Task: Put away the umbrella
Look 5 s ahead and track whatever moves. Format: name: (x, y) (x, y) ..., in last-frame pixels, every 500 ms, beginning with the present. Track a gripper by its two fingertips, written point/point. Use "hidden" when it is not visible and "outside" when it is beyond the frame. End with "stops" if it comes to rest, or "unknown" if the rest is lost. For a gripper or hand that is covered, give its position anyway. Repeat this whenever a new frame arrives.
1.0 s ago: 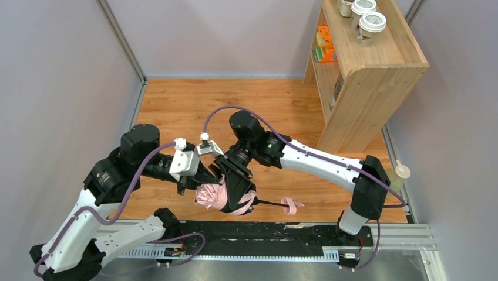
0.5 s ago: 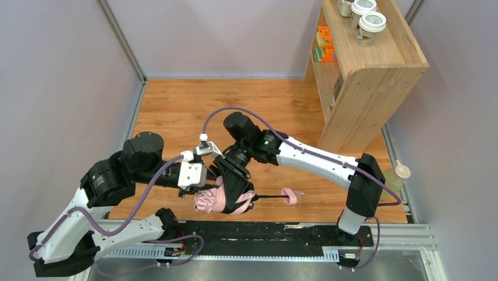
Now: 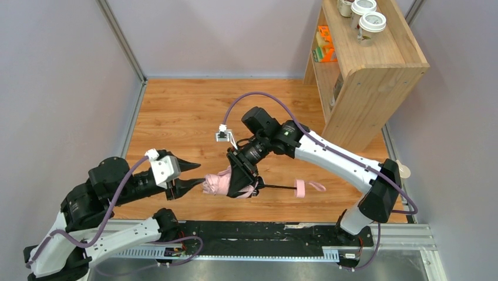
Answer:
pink and black folded umbrella: (237, 185) (249, 167) (248, 162) (249, 162) (249, 163) (246, 166) (237, 160) (230, 162) (234, 177) (249, 180) (259, 182)
robot's left gripper: (203, 166)/(207, 178) (187, 151)/(202, 149) (217, 150)/(225, 140) (222, 159)/(229, 147) (221, 157)/(230, 146) (231, 150)/(234, 147) (208, 121)/(216, 122) (227, 157)/(234, 159) (230, 153)/(237, 155) (243, 158)/(255, 162) (221, 140)/(234, 146)
robot's right gripper: (230, 193)/(230, 188) (240, 171)/(244, 163) (236, 166)/(240, 157) (239, 170)/(243, 162) (240, 164)/(244, 155) (234, 167)/(238, 158) (256, 165)/(275, 148) (266, 163)/(287, 149) (265, 171)/(285, 157) (268, 175)/(287, 162) (289, 160)/(313, 152)

